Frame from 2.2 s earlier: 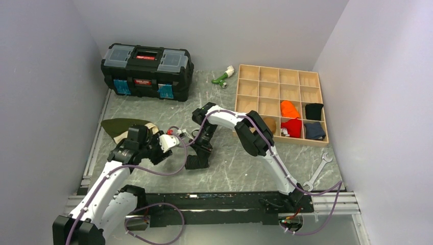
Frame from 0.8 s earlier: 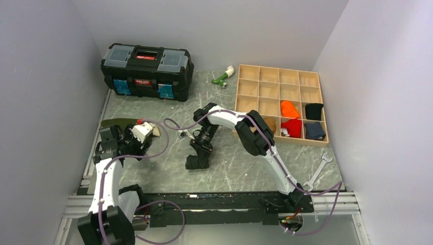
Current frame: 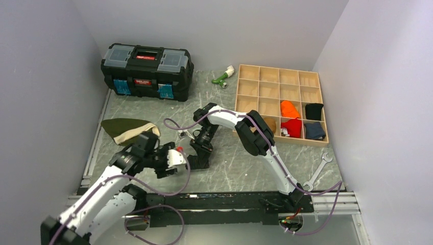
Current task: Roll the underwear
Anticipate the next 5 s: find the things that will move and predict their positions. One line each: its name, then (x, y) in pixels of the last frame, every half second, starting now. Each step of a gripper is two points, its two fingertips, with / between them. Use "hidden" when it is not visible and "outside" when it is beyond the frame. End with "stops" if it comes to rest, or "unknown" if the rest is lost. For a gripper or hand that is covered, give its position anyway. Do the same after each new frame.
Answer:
black striped underwear: (198, 160) (198, 160) (198, 160) hidden hidden hidden hidden hidden (196, 154) (193, 147) (188, 141)
robot's left gripper: (174, 155)/(175, 171) (193, 154)/(192, 172) (193, 154)/(192, 173) (194, 155)/(192, 173) (195, 152)/(196, 168) (197, 152)/(197, 166) (198, 157)/(198, 164) (196, 156)/(196, 162) (191, 153)/(191, 160) (189, 144)/(189, 150) (184, 140)/(186, 147)
robot's right gripper: (202, 167)/(202, 165) (202, 167)/(202, 165) (202, 167)/(202, 165) (204, 165)/(204, 164) (204, 166)/(204, 164) (204, 165)/(205, 164) (205, 165)/(205, 164) (206, 164)/(206, 159) (215, 154)/(216, 146) (225, 143)/(227, 134) (234, 142)/(238, 132)

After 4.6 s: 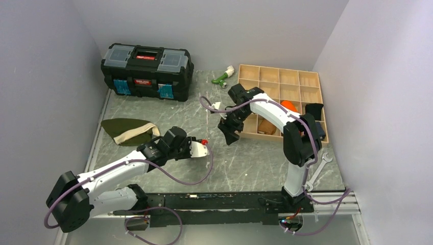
black striped underwear: (192, 145) (187, 140) (174, 130) hidden hidden hidden (212, 129) (215, 131) (212, 138) (212, 141) (211, 142)
wooden compartment tray: (280, 104) (280, 104) (280, 104) (267, 112) (254, 120) (250, 122) stops
orange rolled underwear: (290, 109) (290, 109) (290, 109) (277, 117) (264, 126) hidden (260, 129) stops
red rolled underwear: hidden hidden (292, 128) (277, 137) (263, 147) (258, 150) stops
brown rolled underwear: (267, 125) (267, 125) (267, 125) (253, 134) (238, 143) (233, 146) stops
plain black rolled underwear: (314, 112) (314, 112) (314, 112) (302, 121) (290, 130) (286, 133) stops
navy rolled underwear: (315, 131) (315, 131) (315, 131) hidden hidden hidden (284, 154) stops
robot's left gripper: (188, 143)/(189, 150) (183, 139)/(184, 145) (171, 130)/(173, 136) (155, 125)/(159, 131) (148, 124)/(153, 129) (161, 119)/(166, 125) (196, 123)/(198, 129) (210, 127)/(211, 133) (207, 133)/(207, 138) (207, 137)/(207, 142) (208, 138)/(209, 144)
robot's right gripper: (228, 144)/(230, 134) (235, 141)/(239, 131) (235, 137)/(237, 133) (220, 145)/(220, 144) (198, 160)/(200, 152) (212, 138)/(217, 128) (243, 131)/(251, 121) (254, 127)/(262, 119) stops

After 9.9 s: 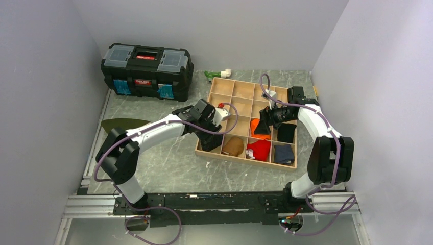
robot's left gripper: (207, 135)/(211, 140) (207, 143)/(209, 146) (207, 143)/(210, 147) (207, 138)/(212, 146) (201, 122)/(210, 135) (181, 108)/(197, 121) (159, 99)/(178, 108) (122, 100)/(142, 101) (113, 98)/(137, 101) (121, 114)/(144, 119) (120, 117)/(143, 121)
robot's right gripper: (255, 132)/(262, 125) (254, 133)/(262, 126) (254, 133)/(262, 126) (254, 132)/(263, 123) (256, 128)/(266, 118) (261, 119)/(275, 109) (274, 107)/(294, 103) (282, 105)/(303, 106) (287, 103)/(309, 104) (287, 115)/(310, 115) (287, 118)/(311, 116)

